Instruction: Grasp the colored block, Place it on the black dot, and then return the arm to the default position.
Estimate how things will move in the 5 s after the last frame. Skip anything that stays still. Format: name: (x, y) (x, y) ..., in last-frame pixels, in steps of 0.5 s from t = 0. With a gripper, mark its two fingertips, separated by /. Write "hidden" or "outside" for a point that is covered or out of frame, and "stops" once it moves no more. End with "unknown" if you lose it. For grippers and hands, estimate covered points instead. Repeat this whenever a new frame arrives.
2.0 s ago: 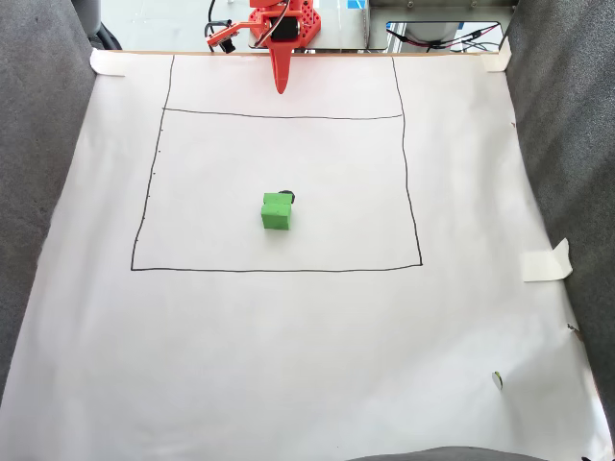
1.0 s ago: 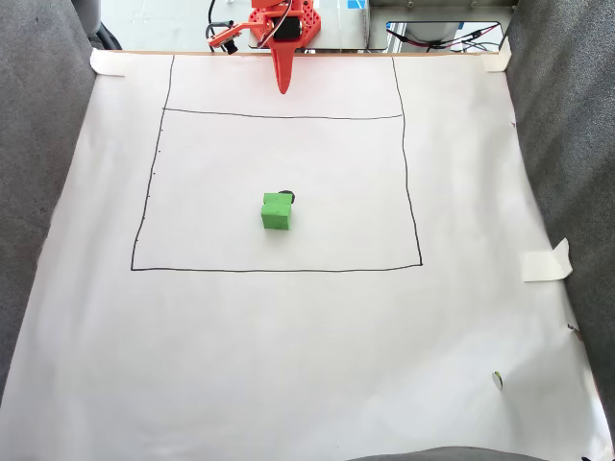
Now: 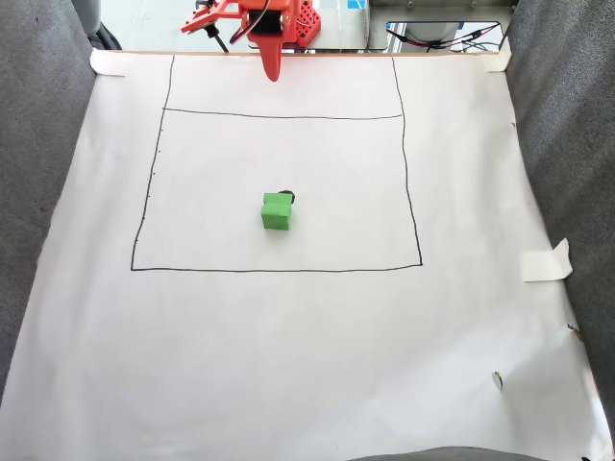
gripper: (274, 78)/(274, 78) (262, 114)/(262, 115) (265, 156)/(265, 157) (274, 179)/(274, 179) (264, 193)/(263, 193) (263, 196)/(261, 202) (277, 187)/(271, 216) (278, 188)/(271, 223) (277, 188)/(270, 224) (278, 191)/(271, 224) (278, 193)/(276, 203)

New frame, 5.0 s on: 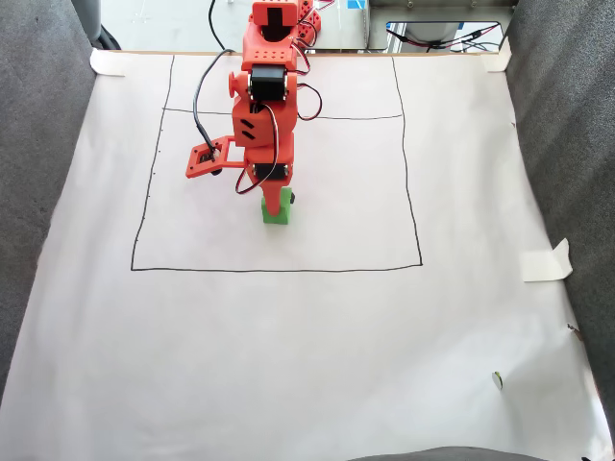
green block: (277, 206) (277, 201) (277, 190) (279, 186) stops
gripper: (278, 193)/(276, 203) (278, 192)/(275, 202) (277, 181)/(274, 191) (281, 175)/(279, 185) (282, 175)/(279, 185) (282, 175)/(280, 186) (284, 177)/(279, 198) (287, 171)/(280, 209) (285, 144)/(277, 187) (287, 99)/(282, 127) (281, 75)/(281, 76)

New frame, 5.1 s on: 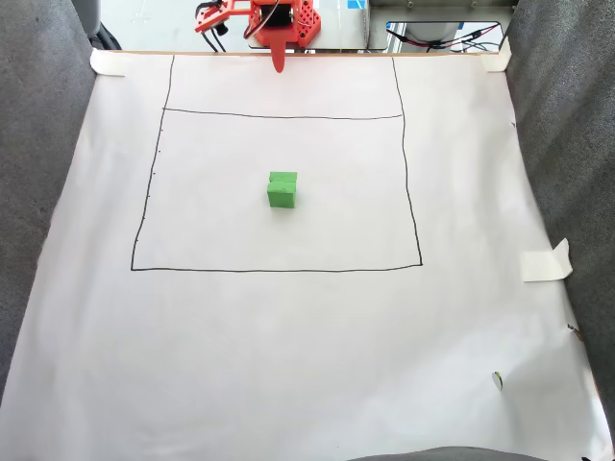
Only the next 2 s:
gripper: (279, 70)/(279, 70) (276, 59)/(276, 59) (271, 59)/(270, 59) (268, 90)/(268, 90) (276, 98)/(276, 98)

